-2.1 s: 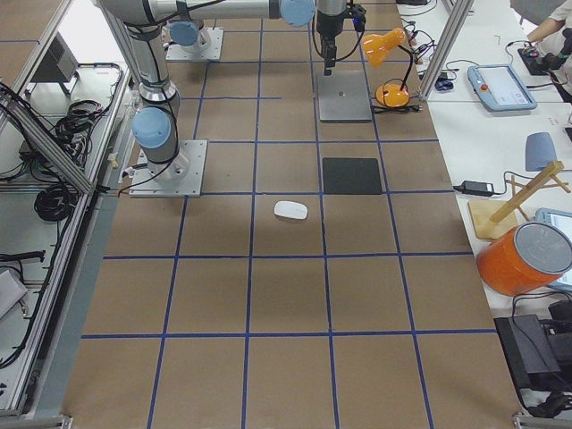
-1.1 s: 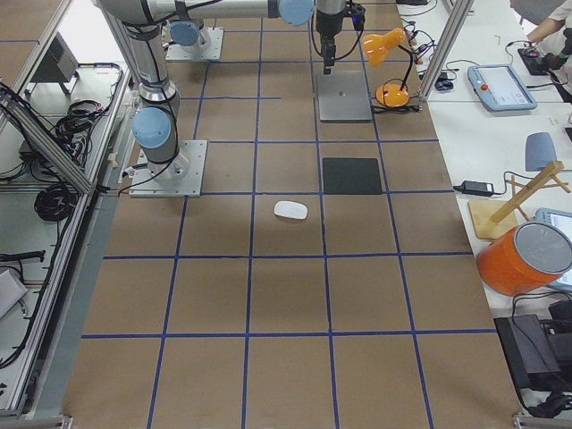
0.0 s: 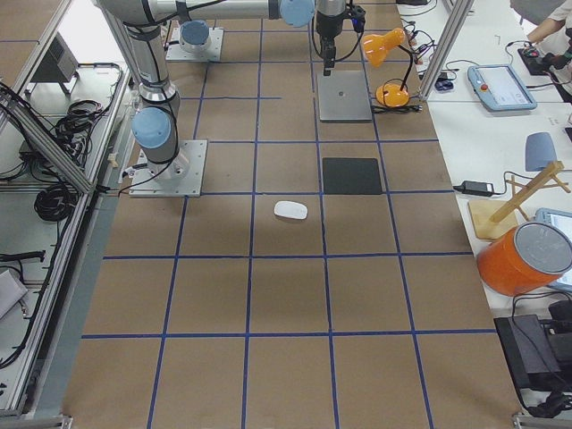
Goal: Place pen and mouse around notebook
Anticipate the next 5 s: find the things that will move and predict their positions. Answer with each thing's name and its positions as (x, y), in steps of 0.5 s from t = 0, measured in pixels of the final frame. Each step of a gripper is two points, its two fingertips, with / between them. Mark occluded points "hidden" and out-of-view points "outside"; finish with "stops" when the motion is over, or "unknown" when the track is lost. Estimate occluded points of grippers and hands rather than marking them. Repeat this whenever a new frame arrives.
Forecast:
white computer mouse: (290, 210) (290, 210) (290, 210) (290, 210) (290, 210) (290, 210) (290, 210) (290, 210) (290, 210) (310, 195) (338, 174)
robot's left gripper: outside outside outside outside/(298, 6) (294, 7)/(296, 15) (295, 12)/(296, 20) (295, 17)/(296, 22) (294, 17)/(295, 18) (298, 1)/(299, 3) (301, 2)/(302, 3) (308, 17)/(310, 18)
robot's right gripper: (324, 59)/(327, 76) (328, 67)/(330, 85) (325, 119)/(325, 138) (315, 171)/(315, 192) (309, 189)/(307, 211) (302, 193)/(299, 215) (292, 199)/(290, 220) (292, 200)/(290, 220) (291, 203)/(289, 219) (296, 201)/(295, 215) (329, 174)/(331, 187)

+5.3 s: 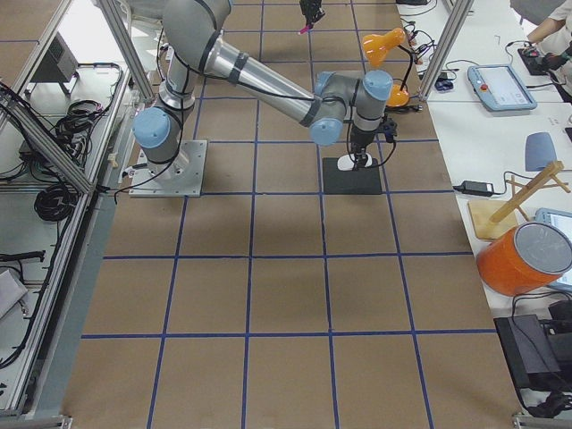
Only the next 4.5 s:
white computer mouse: (354, 162) (351, 166) (349, 169) stops
pink pen: (310, 26) (306, 43) (303, 60) (299, 76) (299, 83) (298, 90) (297, 93) stops
robot's left gripper: (308, 27)/(311, 29) (304, 46)/(307, 48) (298, 62)/(302, 63) (298, 78)/(302, 79) (298, 90)/(302, 90) (297, 93)/(301, 94) (294, 92)/(303, 94) (293, 78)/(311, 84) (309, 52)/(320, 62) (314, 15)/(318, 25)
robot's right gripper: (351, 158)/(354, 171) (356, 159)/(359, 172) (346, 164)/(348, 176) (346, 166)/(348, 181) (356, 146)/(359, 165) (351, 96)/(357, 114) (328, 54)/(333, 72) (328, 61)/(334, 78) (325, 59)/(330, 76) (329, 51)/(332, 69)

